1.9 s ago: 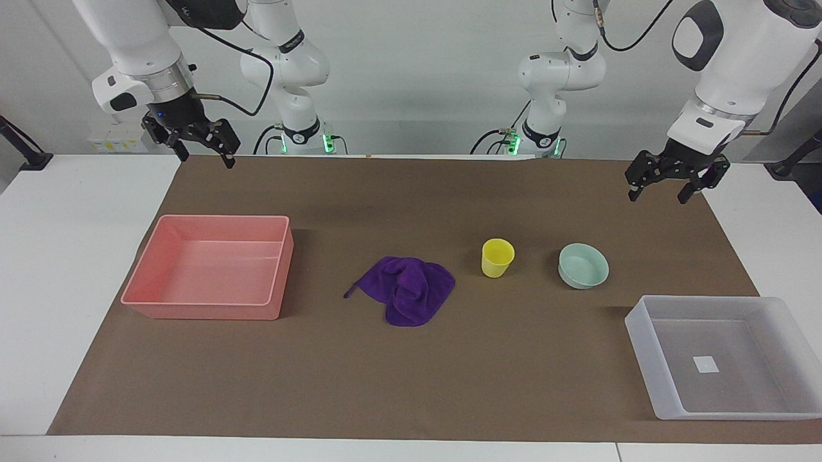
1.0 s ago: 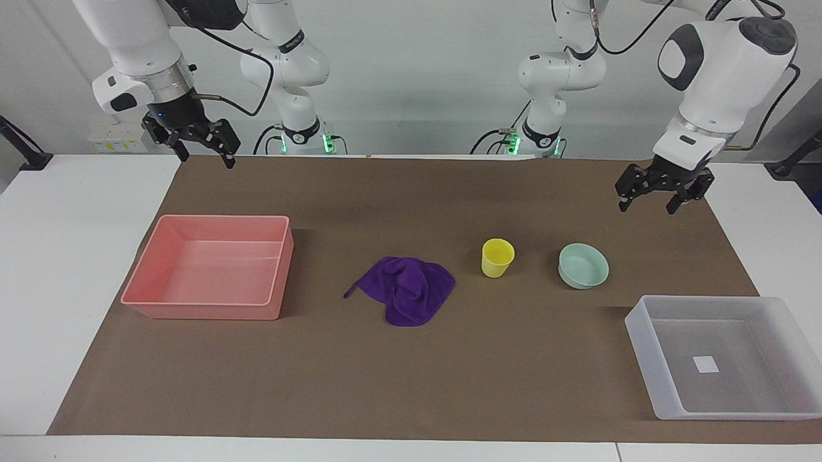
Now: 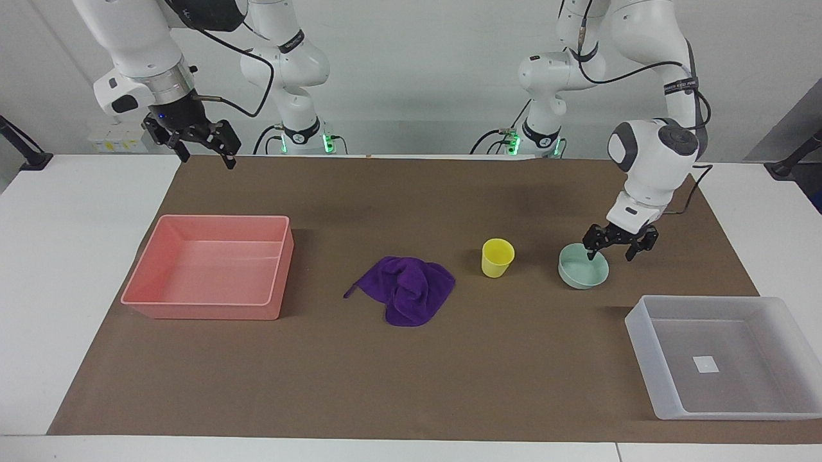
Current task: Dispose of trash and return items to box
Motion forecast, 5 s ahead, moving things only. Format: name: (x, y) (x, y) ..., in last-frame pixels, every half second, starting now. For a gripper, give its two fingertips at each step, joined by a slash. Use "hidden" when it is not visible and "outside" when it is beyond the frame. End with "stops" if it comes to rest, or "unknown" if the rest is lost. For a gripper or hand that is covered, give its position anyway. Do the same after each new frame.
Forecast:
pale green bowl: (583, 266) (583, 266) (589, 263) (617, 262) (670, 281) (706, 336) (707, 354) (703, 355) stops
purple cloth: (405, 290) (405, 290) (405, 290) (405, 290) (405, 290) (405, 290) (405, 290) (405, 290) (405, 290) (405, 291) (384, 275)
robot's left gripper: (591, 259)/(627, 260) (584, 273)/(617, 273) (593, 276)/(603, 276) (635, 258)/(636, 258) (690, 285)/(691, 284) (729, 338)/(730, 338) (725, 355)/(726, 355) (718, 355)/(720, 355) (731, 352)/(744, 350) (714, 344)/(750, 339) (603, 293)/(644, 295)
robot's right gripper: (188, 159)/(230, 165) (188, 159)/(231, 165) (189, 159)/(231, 166) (189, 164)/(232, 170) (215, 181)/(260, 184) (279, 235)/(322, 238) (332, 264)/(372, 267) (367, 278)/(404, 279) (387, 283)/(422, 283) (397, 284)/(408, 284) (383, 262)/(385, 262)

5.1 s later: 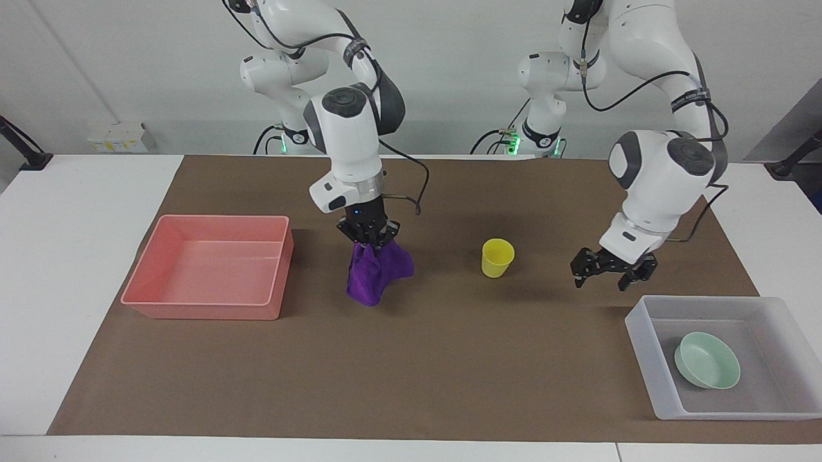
purple cloth: (378, 271) (333, 241) (311, 237) (217, 246) (227, 258) (239, 269) stops
yellow cup: (497, 257) (497, 257) (497, 257) (497, 257) (507, 260) (619, 284) (707, 308) (725, 340) (718, 343) (709, 349) (709, 346)
robot's left gripper: (583, 287)/(623, 290) (525, 277)/(562, 283) (497, 257)/(533, 265) (505, 264)/(517, 266) (532, 268)/(534, 268) (636, 287)/(637, 287) (723, 308)/(724, 308) (735, 343)/(736, 343) (721, 344)/(723, 344) (713, 345)/(742, 338) (679, 307)/(721, 304)
robot's right gripper: (373, 255)/(375, 256) (326, 225)/(329, 226) (251, 218)/(253, 219) (205, 231)/(208, 231) (220, 249)/(223, 250) (208, 248)/(237, 252) (198, 225)/(237, 230) (218, 203)/(260, 209) (195, 165)/(239, 172) (183, 157)/(229, 162) (183, 150)/(229, 155)

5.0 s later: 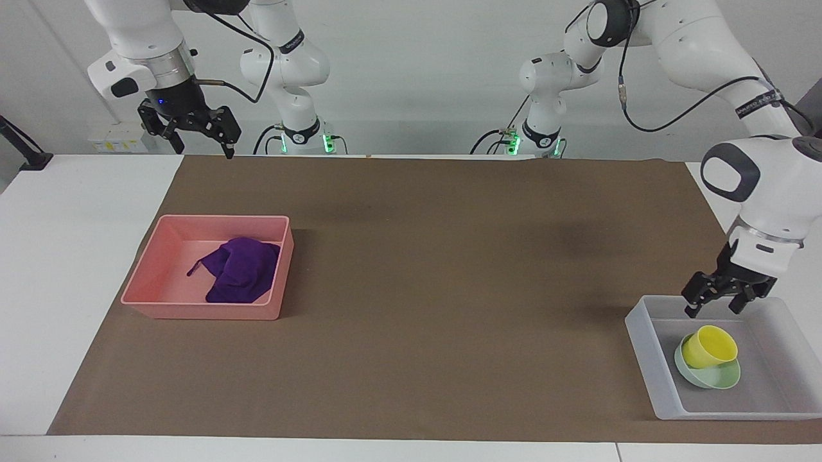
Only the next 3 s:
robot's left gripper: (687, 311)/(728, 308) (628, 270)/(671, 272) (629, 223)/(673, 225) (641, 204)/(686, 207) (644, 200)/(691, 202) (638, 191)/(685, 193) (637, 191)/(684, 193)

